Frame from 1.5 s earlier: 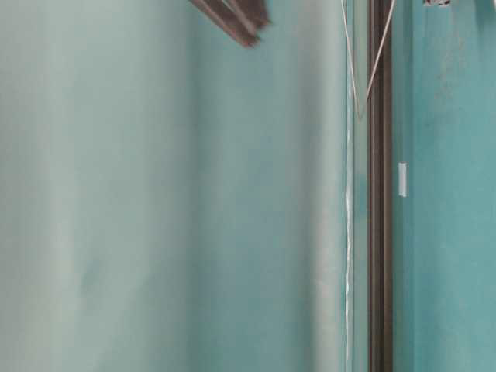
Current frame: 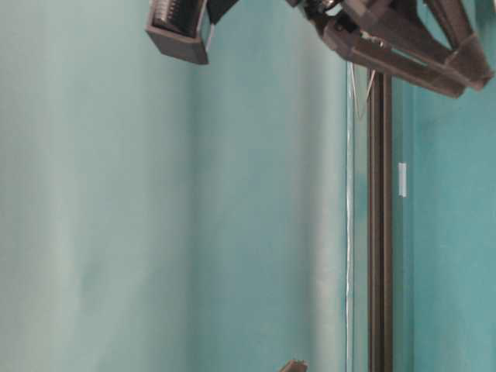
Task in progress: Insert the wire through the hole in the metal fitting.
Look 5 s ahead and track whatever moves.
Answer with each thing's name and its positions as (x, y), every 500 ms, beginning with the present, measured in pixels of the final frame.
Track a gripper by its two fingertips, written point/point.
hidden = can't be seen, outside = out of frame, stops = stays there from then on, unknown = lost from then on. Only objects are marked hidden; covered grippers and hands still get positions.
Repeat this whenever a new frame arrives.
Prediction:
white wire: (375, 70) (375, 70) (375, 70) (375, 70) (375, 70) (375, 70) (380, 70) (408, 71) (401, 73) (396, 64) (423, 49)
right gripper: (460, 94)/(485, 84) (483, 95)/(493, 86) (494, 96)/(494, 87) (494, 103)/(494, 93) (494, 111)/(494, 102) (494, 111)/(494, 106) (486, 110)/(487, 104) (426, 92)/(434, 83) (392, 76)/(405, 65) (385, 46)/(401, 34) (412, 9)/(429, 2)

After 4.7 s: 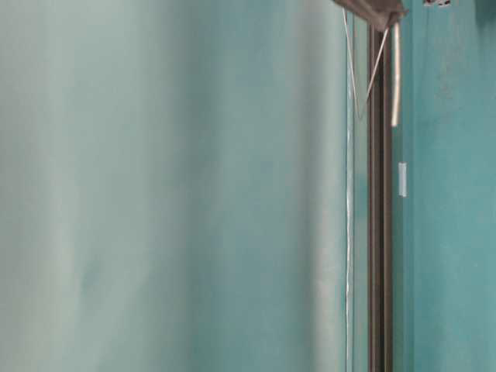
white wire: (396, 58) (404, 57) (378, 68) stops
right gripper: (385, 29)/(402, 17) (412, 9)/(429, 2) outside outside outside outside outside outside outside outside outside
left gripper: outside outside (436, 349)/(454, 355) (478, 347)/(494, 354) (489, 346)/(494, 353) (494, 345)/(494, 354) (494, 348)/(494, 356) (494, 348)/(494, 360) (494, 347)/(494, 364) stops

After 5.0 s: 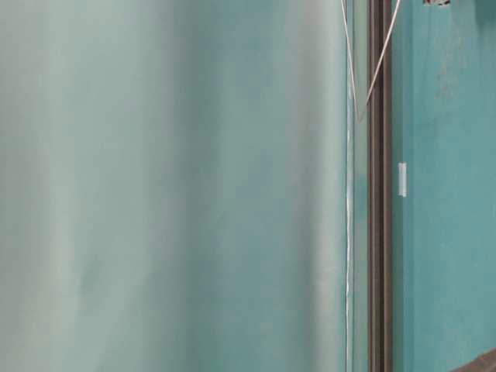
right gripper: outside outside outside outside (494, 93)/(494, 84) (494, 139)/(494, 129) (494, 151)/(494, 142) stops
left gripper: (494, 345)/(494, 367) (494, 344)/(494, 367) (494, 343)/(494, 367) (494, 343)/(494, 367) (494, 338)/(494, 364) (494, 314)/(494, 346) (494, 284)/(494, 316) (494, 245)/(494, 274) (494, 230)/(494, 262) (494, 229)/(494, 251) (494, 236)/(494, 245)

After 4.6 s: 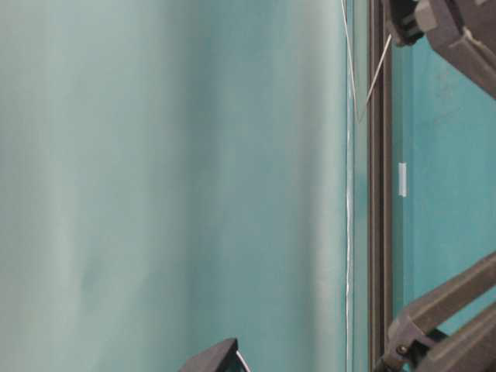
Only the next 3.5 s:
right gripper: (494, 153)/(494, 143) (494, 153)/(494, 143) (494, 154)/(494, 145) (494, 154)/(494, 140) (494, 154)/(494, 135) stops
left gripper: (494, 229)/(494, 248) (494, 238)/(494, 244) (494, 240)/(494, 246) outside outside outside outside outside

